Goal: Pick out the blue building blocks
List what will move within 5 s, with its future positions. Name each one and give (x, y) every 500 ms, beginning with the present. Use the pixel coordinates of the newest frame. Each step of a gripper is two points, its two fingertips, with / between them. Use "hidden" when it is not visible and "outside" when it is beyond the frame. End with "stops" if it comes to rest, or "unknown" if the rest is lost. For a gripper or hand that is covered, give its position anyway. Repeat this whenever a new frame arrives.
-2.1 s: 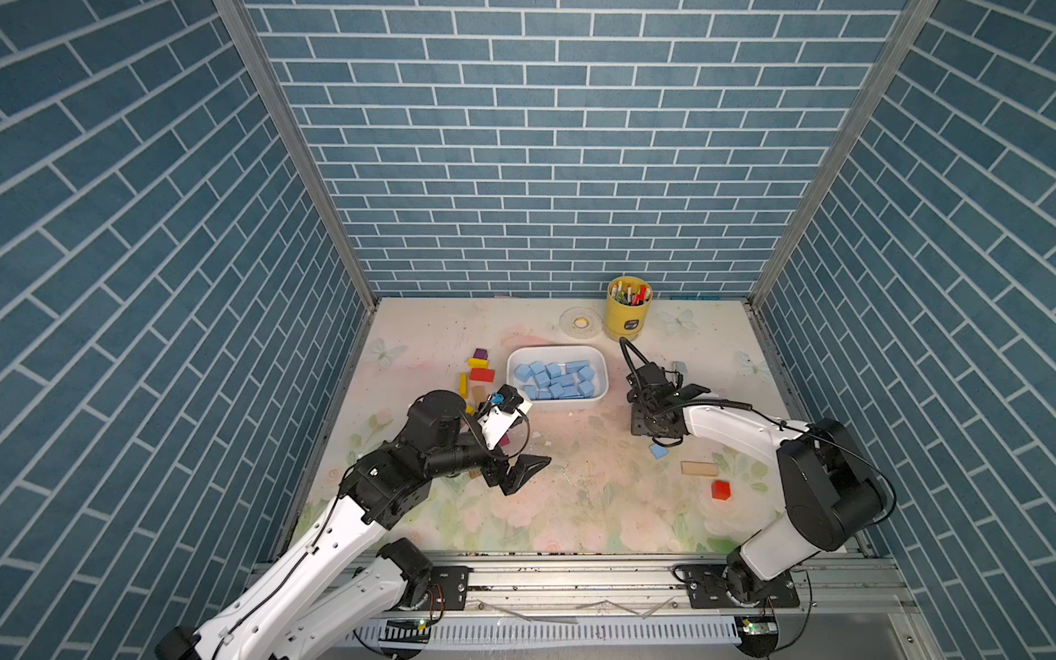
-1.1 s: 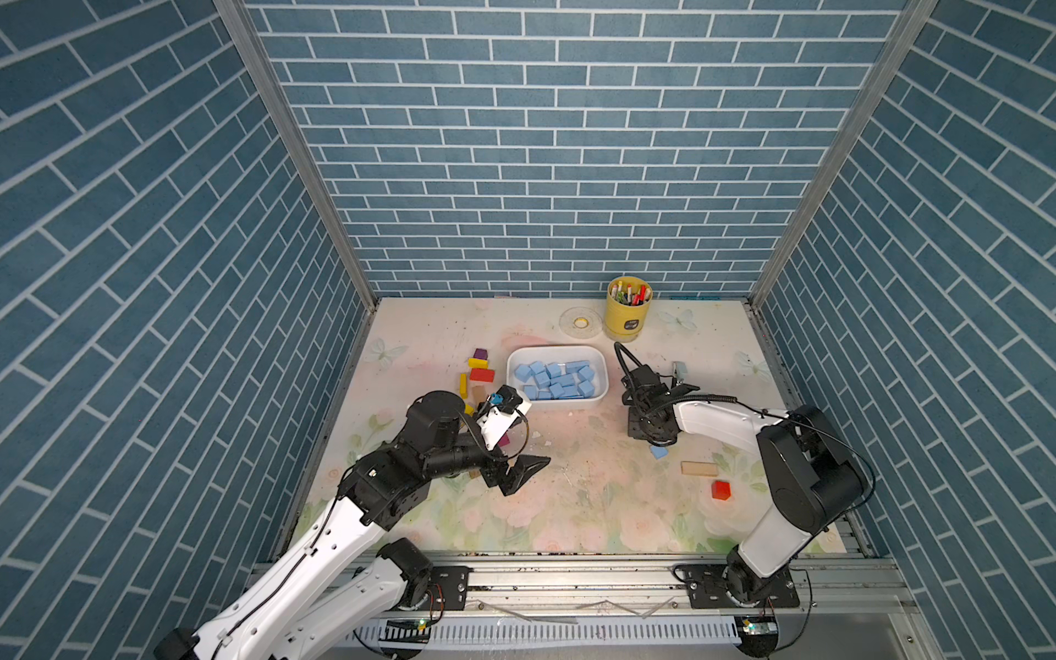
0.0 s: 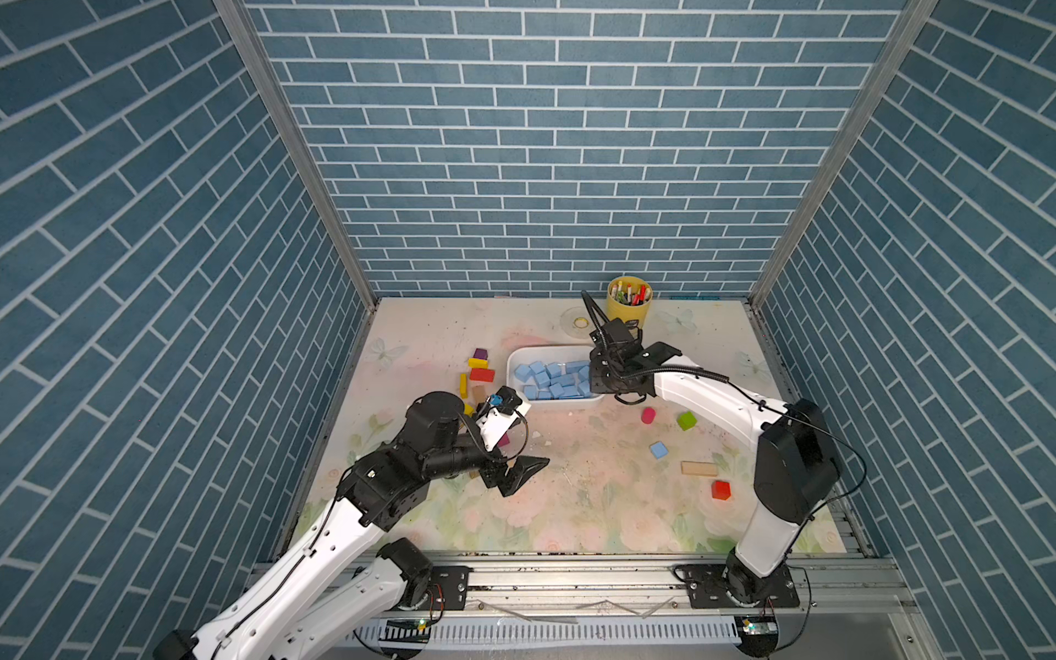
robot's right gripper: (594, 381)/(606, 381) (575, 383)/(586, 382) (570, 385)/(581, 384) (564, 387)/(585, 385) (579, 380)/(613, 377) (612, 408)/(654, 404) (637, 438)/(681, 437) (648, 455)/(689, 456) (652, 457)/(682, 457) (646, 449)/(668, 448) (650, 449)/(662, 448)

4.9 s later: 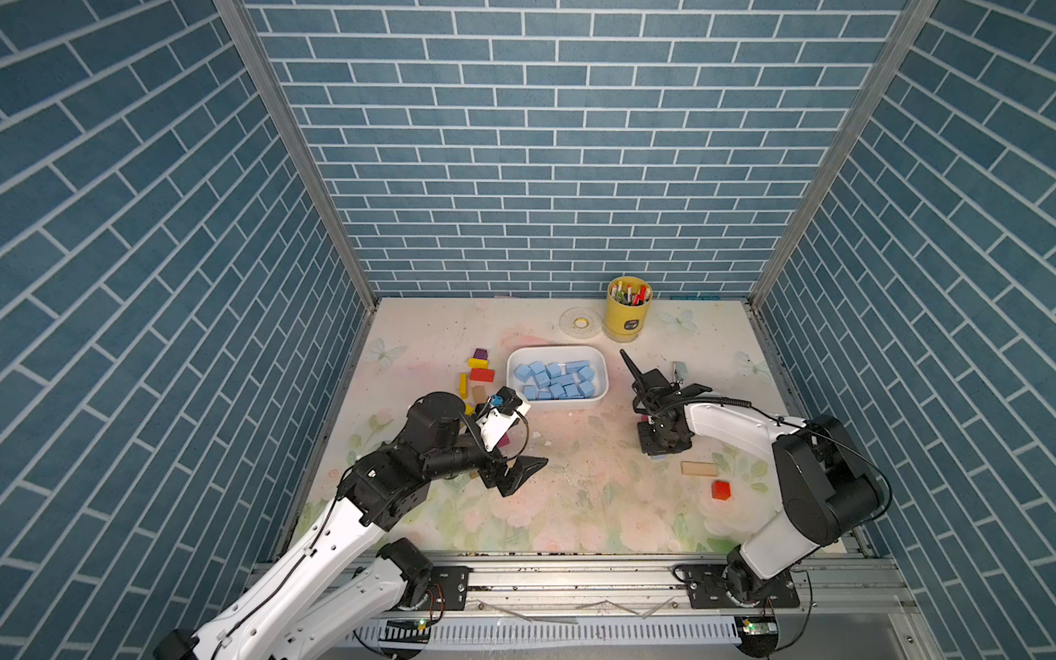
robot's left gripper: (520, 421)/(546, 461) (519, 422)/(546, 462) (519, 422)/(546, 462) (519, 422)/(546, 462) (519, 421)/(546, 461) (492, 409)/(528, 442) (438, 397)/(485, 412) (407, 408)/(454, 411) (392, 414)/(437, 410) (402, 391)/(444, 390) (412, 396)/(452, 396)
robot's right gripper: (650, 449)/(662, 448) (650, 444)/(661, 443) (644, 424)/(655, 424) (644, 416)/(662, 416) (674, 412)/(703, 417) (678, 399)/(722, 409) (688, 399)/(732, 410) (699, 397)/(744, 406) (720, 399)/(765, 410) (710, 390)/(753, 398) (701, 389)/(743, 394)

